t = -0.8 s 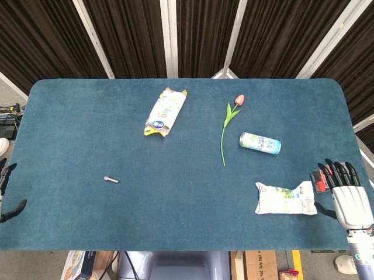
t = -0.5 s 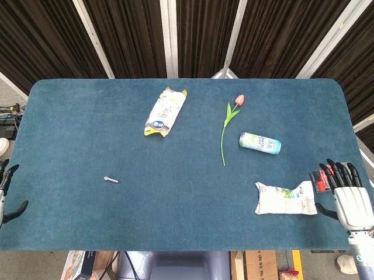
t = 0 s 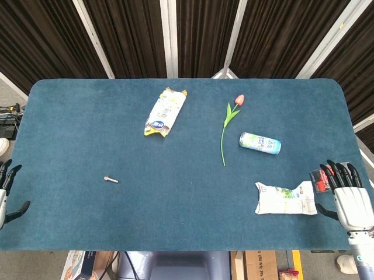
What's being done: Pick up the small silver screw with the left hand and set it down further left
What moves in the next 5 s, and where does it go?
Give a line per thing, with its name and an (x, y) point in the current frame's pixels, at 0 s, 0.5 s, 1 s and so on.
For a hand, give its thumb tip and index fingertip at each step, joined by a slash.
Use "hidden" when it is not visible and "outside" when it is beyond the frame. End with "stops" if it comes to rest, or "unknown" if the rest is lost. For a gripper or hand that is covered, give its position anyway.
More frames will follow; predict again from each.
left robot hand: (29, 201)/(21, 166) (33, 199)/(27, 164) (57, 186)/(63, 158) (81, 181)/(93, 158) (100, 188)/(111, 169) (108, 190)/(116, 174) (110, 189)/(117, 178) (112, 189)/(116, 182) stops
right robot hand: (316, 204)/(320, 164) (314, 204)/(319, 165) (311, 205)/(315, 166) (310, 206)/(312, 167) (311, 205)/(314, 166) stops

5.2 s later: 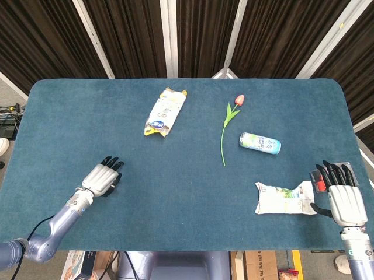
small silver screw: (109, 184) (108, 184) (106, 178) (108, 178) (101, 176) (99, 179) (95, 183) (92, 186) (90, 187) stops
left robot hand: (113, 188)/(115, 184) (112, 188)/(113, 184) (110, 183)/(112, 178) (111, 181)/(112, 176) (102, 178)/(103, 174) (100, 182)/(100, 177) (95, 185)/(96, 181) (93, 188)/(93, 183) (89, 189)/(90, 184) (83, 191)/(86, 183) (77, 188)/(82, 170)

